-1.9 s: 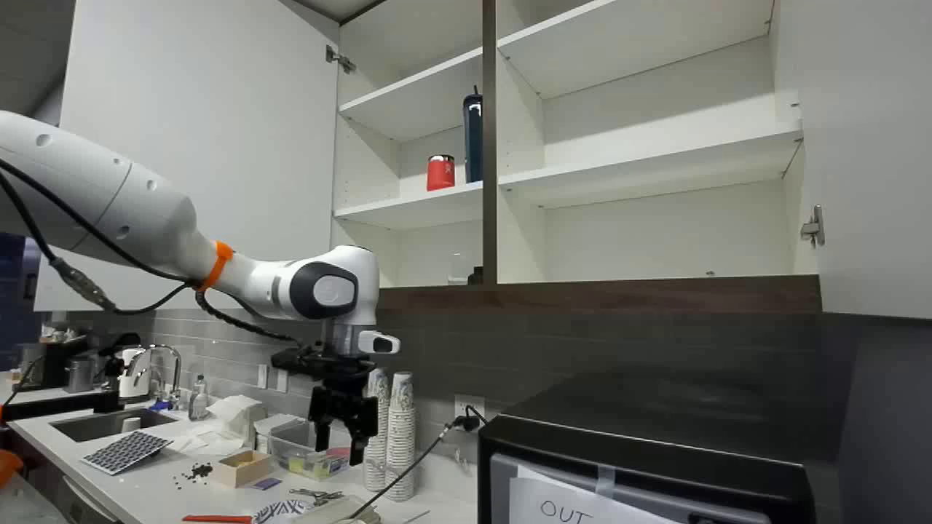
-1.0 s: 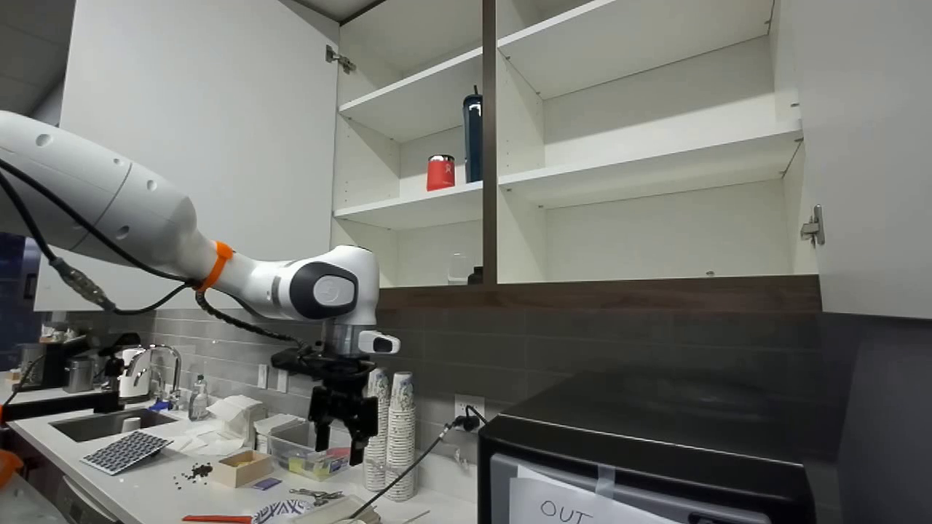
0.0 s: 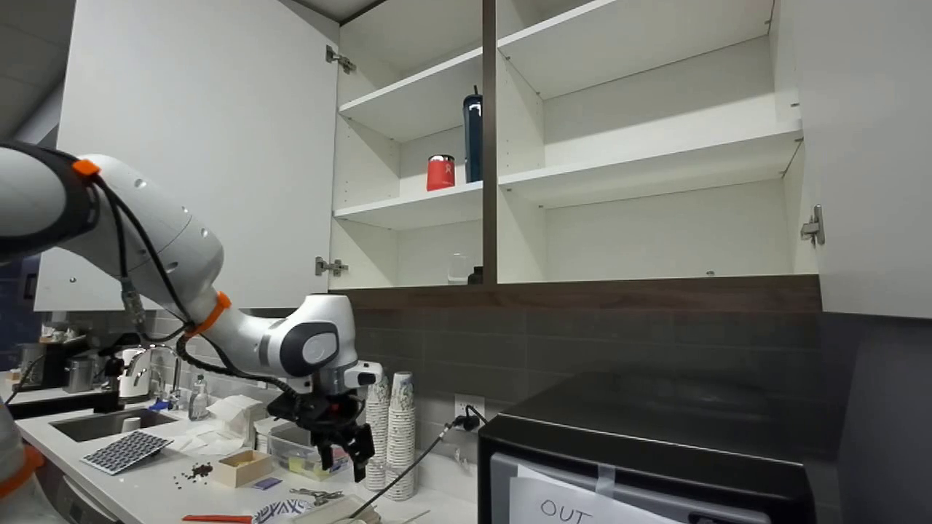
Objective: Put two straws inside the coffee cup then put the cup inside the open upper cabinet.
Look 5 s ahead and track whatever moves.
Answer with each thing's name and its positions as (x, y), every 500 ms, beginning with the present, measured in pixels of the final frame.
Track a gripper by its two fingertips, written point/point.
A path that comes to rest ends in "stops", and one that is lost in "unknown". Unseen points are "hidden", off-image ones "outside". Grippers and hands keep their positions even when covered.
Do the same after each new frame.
thin stirring straw: (412, 520) (412, 520) (412, 520) (412, 520) (412, 520) (412, 520) (412, 520) (412, 520) (407, 519) (404, 510) (383, 507)
gripper: (360, 479)/(330, 469) (358, 492)/(328, 481) (357, 512)/(326, 502) (372, 516)/(342, 507) (393, 514)/(364, 506) (411, 518)/(384, 509) outside/(393, 523) outside outside (399, 521)/(397, 520) (389, 510)/(387, 510)

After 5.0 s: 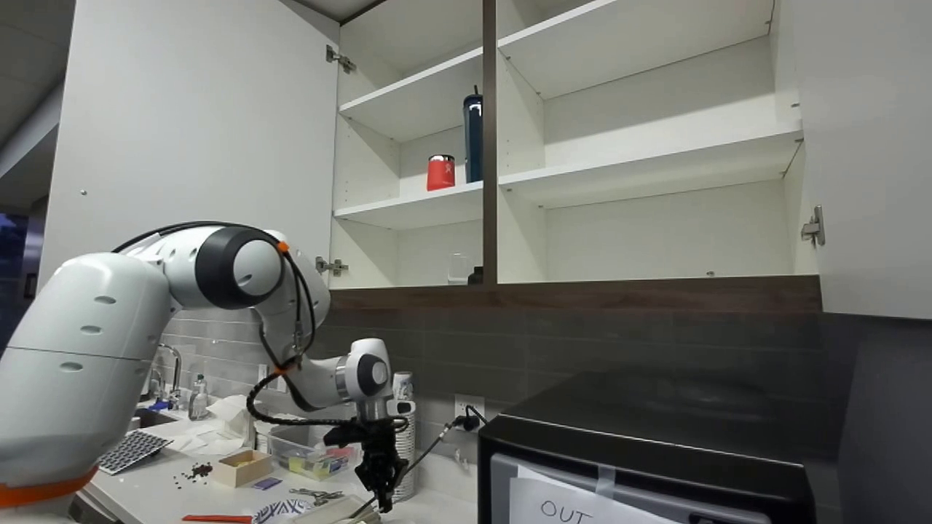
thin stirring straw: (383, 507) (365, 519) hidden hidden hidden hidden hidden hidden hidden hidden hidden
gripper: (389, 510)/(387, 510) (376, 523)/outside outside outside outside outside outside outside (402, 510)/outside (382, 501)/(338, 521) (358, 513)/(315, 523)

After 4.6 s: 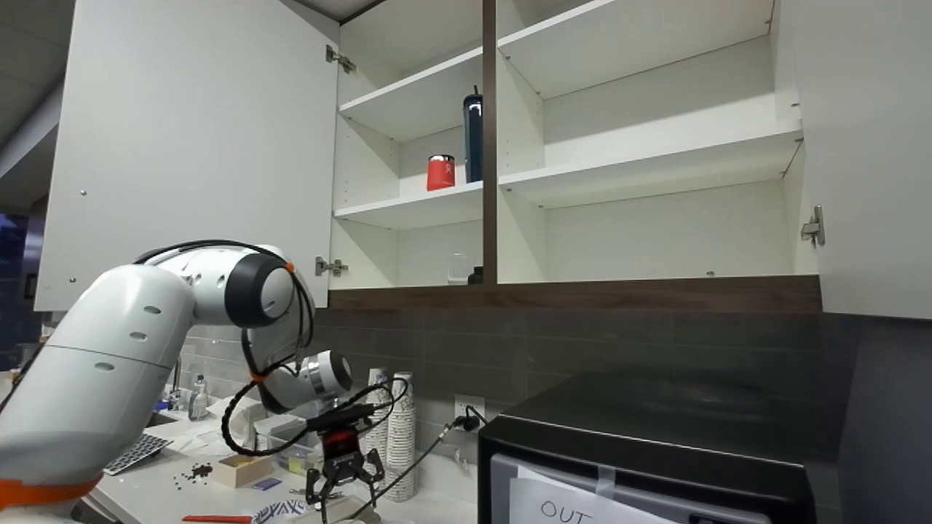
thin stirring straw: (335, 518) (335, 518) (335, 518) (335, 518) (335, 518) (335, 518) (335, 518) (337, 518) (345, 511) (352, 498) (352, 500)
gripper: (375, 503)/(331, 521) (357, 514)/outside (358, 514)/(317, 523) (357, 509)/(319, 513) (365, 516)/(328, 519) outside outside outside (347, 515)/(345, 515) (358, 498)/(356, 498) (356, 496)/(353, 497)

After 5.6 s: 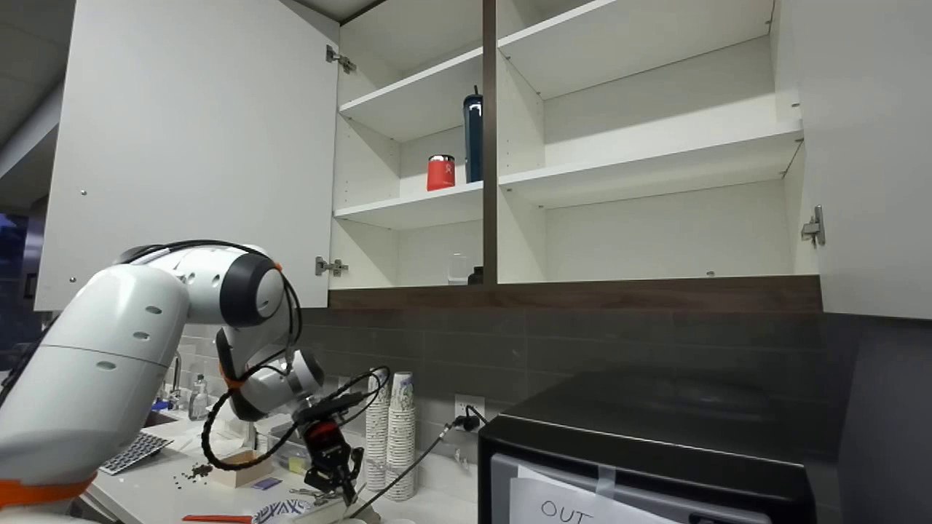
gripper: (356, 499)/(353, 501) (360, 500)/(358, 502) (360, 500)/(348, 509) (364, 478)/(332, 498) (373, 465)/(332, 479) (378, 466)/(337, 479) (378, 473)/(337, 485) (377, 476)/(338, 484) (385, 490)/(349, 492) (390, 515)/(363, 505) outside/(363, 517)

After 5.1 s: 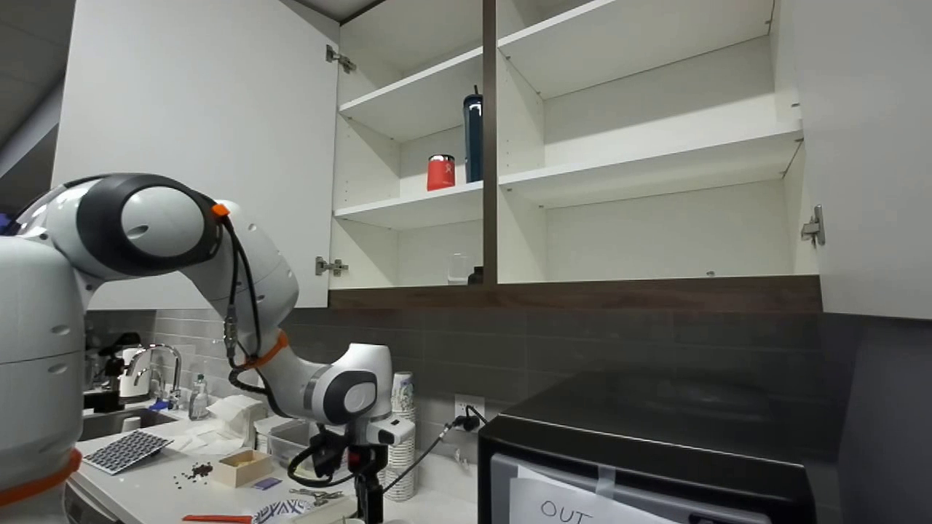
patterned paper coffee cup: hidden hidden hidden hidden hidden hidden hidden (372, 517) (360, 478) (341, 409) (334, 385)
thin stirring straw: hidden hidden hidden hidden hidden hidden hidden (384, 496) (371, 460) (350, 398) (344, 375)
thin stirring straw: hidden hidden hidden hidden hidden hidden hidden (382, 498) (369, 461) (349, 398) (343, 375)
gripper: outside/(363, 518) outside outside outside outside outside outside (375, 520)/(375, 519) (372, 487)/(372, 487) (348, 384)/(347, 384) (348, 376)/(347, 376)

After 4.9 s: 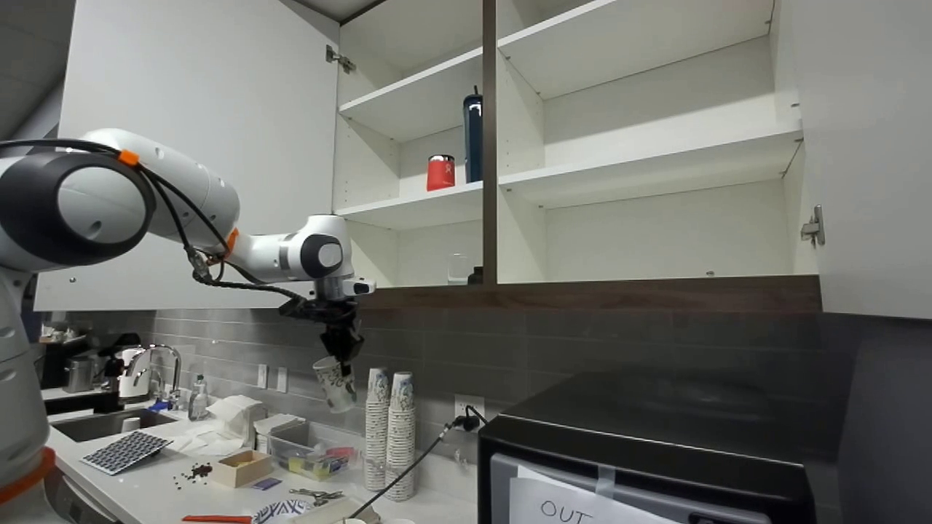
patterned paper coffee cup: (335, 384) (326, 354) (315, 302) (317, 290) (329, 262) (341, 264) (348, 269) (358, 269) (358, 265) stops
thin stirring straw: (345, 374) (337, 345) (325, 294) (327, 281) (338, 253) (350, 256) (357, 261) (365, 258) (366, 253) (366, 257) (373, 250)
thin stirring straw: (344, 374) (335, 345) (323, 294) (326, 281) (336, 253) (349, 256) (355, 261) (363, 258) (364, 253) (365, 257) (371, 250)
gripper: (348, 375)/(347, 375) (330, 351)/(329, 351) (325, 294)/(325, 293) (331, 284)/(330, 284) (340, 253)/(339, 252) (354, 256)/(354, 256) (359, 261)/(358, 261) (366, 263)/(365, 262) (364, 259)/(364, 259) (365, 264)/(364, 264) (372, 262)/(370, 260)

